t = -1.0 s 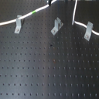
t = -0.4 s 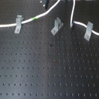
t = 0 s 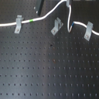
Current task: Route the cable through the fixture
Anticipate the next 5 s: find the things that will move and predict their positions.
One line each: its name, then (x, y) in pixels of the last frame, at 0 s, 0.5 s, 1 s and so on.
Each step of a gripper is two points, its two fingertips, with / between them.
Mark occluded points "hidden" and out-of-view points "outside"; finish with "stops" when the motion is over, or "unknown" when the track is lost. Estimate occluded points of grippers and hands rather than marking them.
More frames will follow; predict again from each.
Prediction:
white cable with coloured bands: (51, 17) (52, 20) (51, 20) (51, 20) (50, 20) (50, 20) (50, 20) (50, 20) (50, 19) (49, 19) (49, 20)
robot gripper: (68, 7)/(71, 6) (65, 15)/(68, 14) (60, 16)/(63, 15) (57, 15)/(60, 14) (55, 15)/(58, 14) (54, 15)/(57, 14) (54, 16)/(57, 15) (54, 15)/(57, 14) (54, 14)/(57, 13) (51, 14)/(54, 13) (54, 17)/(56, 16)

